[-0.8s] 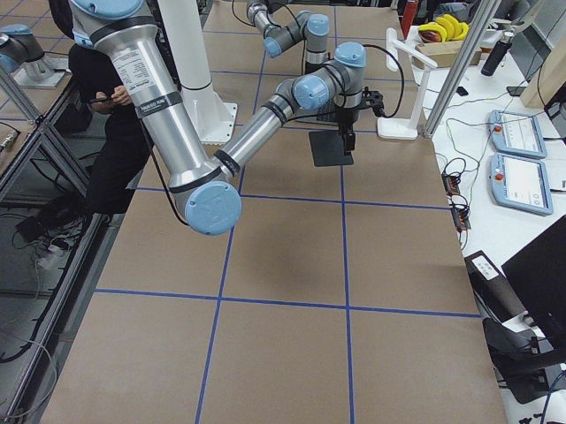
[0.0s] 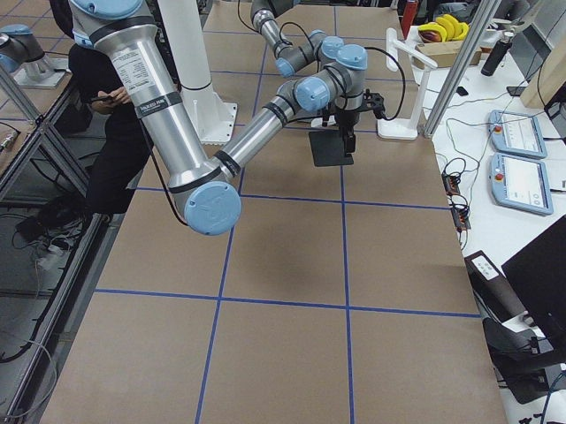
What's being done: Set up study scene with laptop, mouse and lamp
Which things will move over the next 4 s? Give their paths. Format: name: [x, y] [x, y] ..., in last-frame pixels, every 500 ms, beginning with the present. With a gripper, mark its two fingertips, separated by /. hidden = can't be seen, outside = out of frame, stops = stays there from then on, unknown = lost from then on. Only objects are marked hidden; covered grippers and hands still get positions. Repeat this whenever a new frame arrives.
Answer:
white computer mouse: [324, 122] [327, 126] [331, 131] [334, 135] stops
robot's left gripper: [323, 118]/[322, 126] [328, 121]/[328, 129] [329, 121]/[330, 129] [331, 119]/[332, 129] [326, 110]/[327, 122] [318, 67]/[313, 77] [326, 28]/[320, 36] [339, 1]/[333, 8] outside/[332, 1]
robot's right gripper: [342, 138]/[347, 156] [342, 138]/[347, 157] [342, 139]/[347, 157] [342, 139]/[347, 158] [346, 149]/[351, 168] [341, 188]/[348, 211] [329, 216]/[333, 242] [320, 231]/[319, 258] [316, 236]/[314, 264]

